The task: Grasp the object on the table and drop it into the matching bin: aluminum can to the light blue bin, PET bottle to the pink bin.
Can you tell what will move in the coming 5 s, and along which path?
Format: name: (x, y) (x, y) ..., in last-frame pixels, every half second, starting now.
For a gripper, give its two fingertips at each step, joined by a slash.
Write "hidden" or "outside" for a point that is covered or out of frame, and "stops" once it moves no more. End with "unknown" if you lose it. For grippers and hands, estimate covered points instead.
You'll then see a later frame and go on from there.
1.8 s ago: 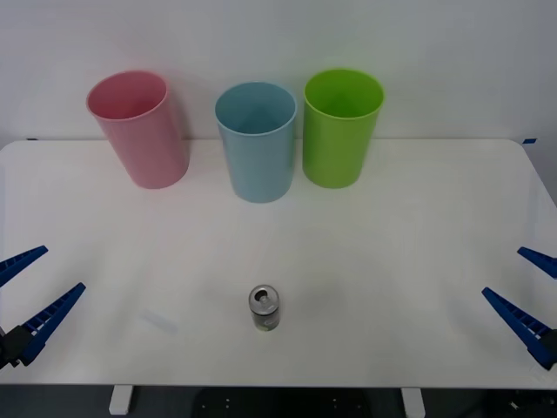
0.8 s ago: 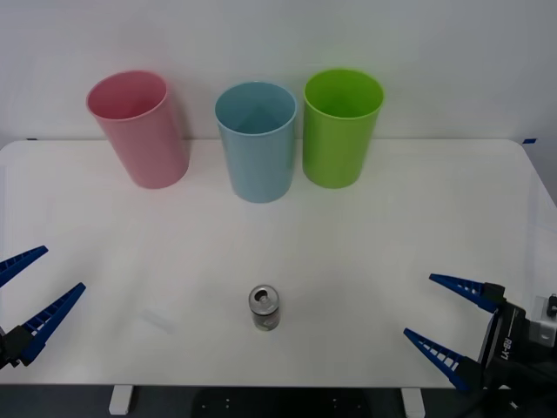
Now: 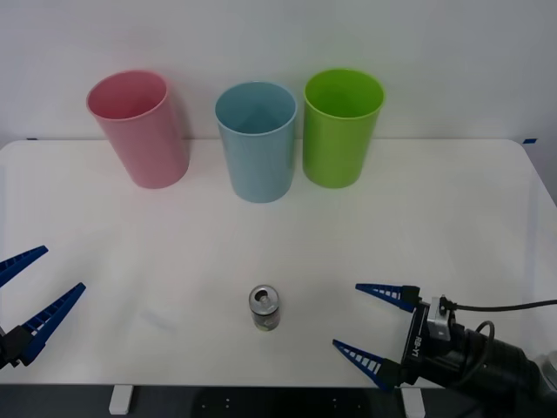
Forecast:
aluminum can: (265, 307) (265, 307) (265, 307) (265, 307) (265, 307) (264, 308) (265, 307) (286, 288) (315, 248) (344, 201) (338, 155)
robot's right gripper: (335, 340)/(356, 288) (301, 336)/(325, 285) (273, 335)/(300, 285) (250, 332)/(280, 284) (241, 331)/(271, 283) (248, 320)/(264, 295) (254, 307)/(256, 305) (273, 288)/(275, 285) (300, 244)/(301, 242) (330, 193)/(332, 191) (321, 148)/(323, 146)

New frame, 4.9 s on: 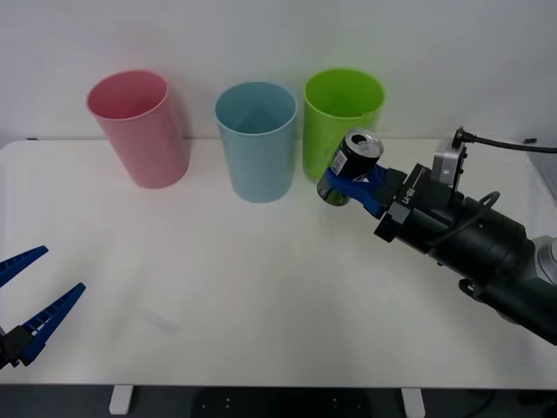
aluminum can: (349, 167) (308, 122) (284, 79) (260, 69) (248, 63) hidden hidden hidden hidden hidden hidden
robot's right gripper: (330, 159)/(332, 157) (288, 114)/(291, 113) (267, 73)/(269, 72) (243, 66)/(246, 65) (236, 58)/(239, 57) (234, 58)/(245, 54) (215, 65)/(262, 47) (231, 70)/(276, 49) (284, 109)/(324, 79) (343, 158)/(377, 125) (403, 204)/(436, 168)

